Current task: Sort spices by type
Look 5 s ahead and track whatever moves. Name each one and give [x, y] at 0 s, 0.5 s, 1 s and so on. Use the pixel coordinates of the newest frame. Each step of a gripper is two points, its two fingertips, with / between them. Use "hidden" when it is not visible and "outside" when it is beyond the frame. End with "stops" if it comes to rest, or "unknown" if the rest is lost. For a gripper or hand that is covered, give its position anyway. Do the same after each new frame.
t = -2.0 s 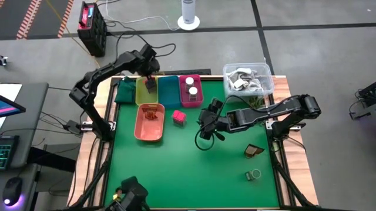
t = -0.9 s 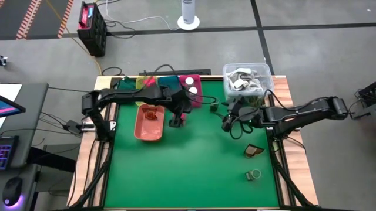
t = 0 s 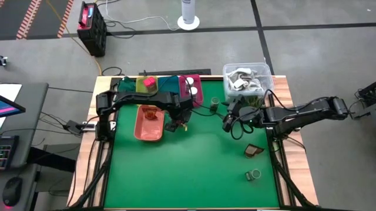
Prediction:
spice jar with pink lid: [179, 118] [176, 116] [161, 85] [152, 85] [149, 91] [148, 93] [148, 95] stops
robot's left gripper: [181, 116]/[177, 125] [177, 110]/[175, 117] [154, 78]/[156, 85] [151, 86]/[153, 92] [147, 86]/[149, 93] [146, 91]/[148, 98] [147, 91]/[150, 98] [149, 88]/[154, 97] [153, 81]/[157, 90] [173, 89]/[175, 100] [192, 94]/[193, 105]

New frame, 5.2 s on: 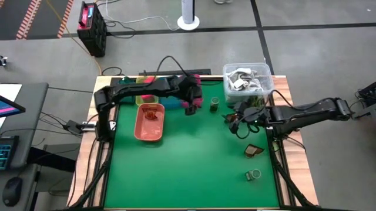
robot's left gripper: [201, 96]/[201, 107] [215, 95]/[215, 107] [216, 94]/[218, 105] [214, 95]/[216, 106] [211, 92]/[213, 103] [189, 103]/[190, 111] [171, 127]/[171, 134] [164, 162]/[161, 171] [184, 149]/[183, 159] [200, 111]/[201, 118] [210, 98]/[212, 106]
robot's right gripper: [222, 116]/[227, 107] [224, 116]/[229, 106] [223, 113]/[229, 104] [222, 112]/[229, 102] [222, 112]/[228, 103] [222, 113]/[228, 104] [221, 114]/[227, 104] [221, 112]/[227, 102] [221, 108]/[227, 99] [223, 108]/[229, 99] [226, 108]/[232, 99]

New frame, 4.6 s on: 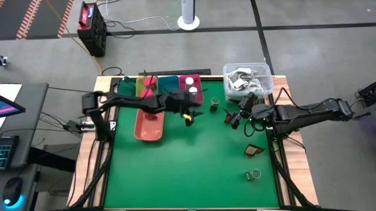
green herb jar: [214, 105] [214, 105] [214, 105] [214, 105] [213, 105] [195, 90] [177, 79] [168, 80] [166, 83] [170, 85] [169, 85]
robot's left gripper: [201, 106]/[203, 113] [212, 97]/[214, 106] [216, 99]/[218, 110] [218, 98]/[220, 109] [217, 99]/[218, 105] [204, 84]/[205, 92] [177, 66]/[181, 72] [168, 72]/[173, 76] [167, 75]/[172, 80] [171, 77]/[175, 83] [171, 77]/[175, 83]

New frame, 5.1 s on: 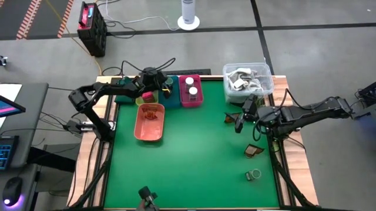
red spice packet: [231, 118] [231, 118] [231, 118] [231, 118] [231, 118] [231, 118] [231, 118] [225, 120] [210, 125] [192, 126] [185, 127]
robot's left gripper: [170, 78]/[174, 84] [169, 77]/[175, 85] [175, 78]/[179, 89] [178, 109]/[178, 121] [166, 98]/[170, 110] [157, 94]/[162, 105] [157, 94]/[162, 105] [161, 102]/[164, 114] [172, 110]/[175, 121] [183, 111]/[184, 123] [184, 112]/[185, 123]
robot's right gripper: [224, 112]/[230, 102] [224, 112]/[230, 102] [225, 111]/[231, 101] [226, 117]/[230, 107] [233, 117]/[236, 107] [234, 118]/[238, 108] [235, 120]/[237, 110] [232, 116]/[232, 116] [215, 122]/[215, 122] [197, 123]/[197, 123] [190, 122]/[190, 122]

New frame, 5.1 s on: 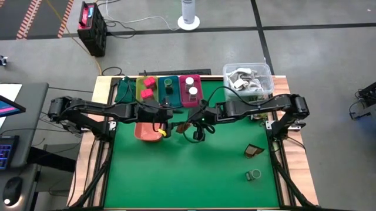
red spice packet: [184, 127] [179, 122] [173, 124] [161, 123] [152, 122] stops
robot's left gripper: [184, 113]/[184, 122] [184, 118]/[184, 118] [175, 120]/[175, 120] [155, 119]/[155, 119] [150, 118]/[150, 118] [149, 119]/[149, 119] [148, 116]/[150, 122] [145, 110]/[148, 117] stops
robot's right gripper: [189, 122]/[189, 121] [187, 122]/[187, 121] [191, 126]/[192, 116] [190, 127]/[192, 117] [193, 132]/[194, 121] [193, 132]/[194, 122] [196, 133]/[198, 123] [223, 138]/[226, 128] [245, 146]/[248, 136] [261, 152]/[265, 144] [261, 150]/[262, 149]

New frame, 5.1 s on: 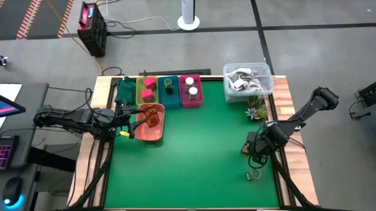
brown spice packet: [250, 150] [231, 137] [193, 127] [179, 127] [170, 126] [165, 125] [157, 125] [153, 126] [149, 127] [146, 126] [146, 126]
robot's left gripper: [145, 111]/[148, 119] [154, 119]/[155, 127] [168, 122]/[168, 131] [173, 116]/[175, 125] [174, 118]/[175, 123] [173, 122]/[173, 122] [158, 119]/[158, 119] [153, 123]/[153, 123] [153, 124]/[153, 126] [152, 119]/[154, 127] [151, 115]/[153, 124]
robot's right gripper: [259, 150]/[259, 150] [237, 142]/[237, 142] [203, 128]/[203, 128] [185, 124]/[185, 124] [180, 125]/[180, 124] [180, 125]/[179, 119] [191, 127]/[191, 117] [197, 136]/[197, 126] [205, 144]/[206, 132] [217, 156]/[219, 145] [243, 169]/[248, 159]

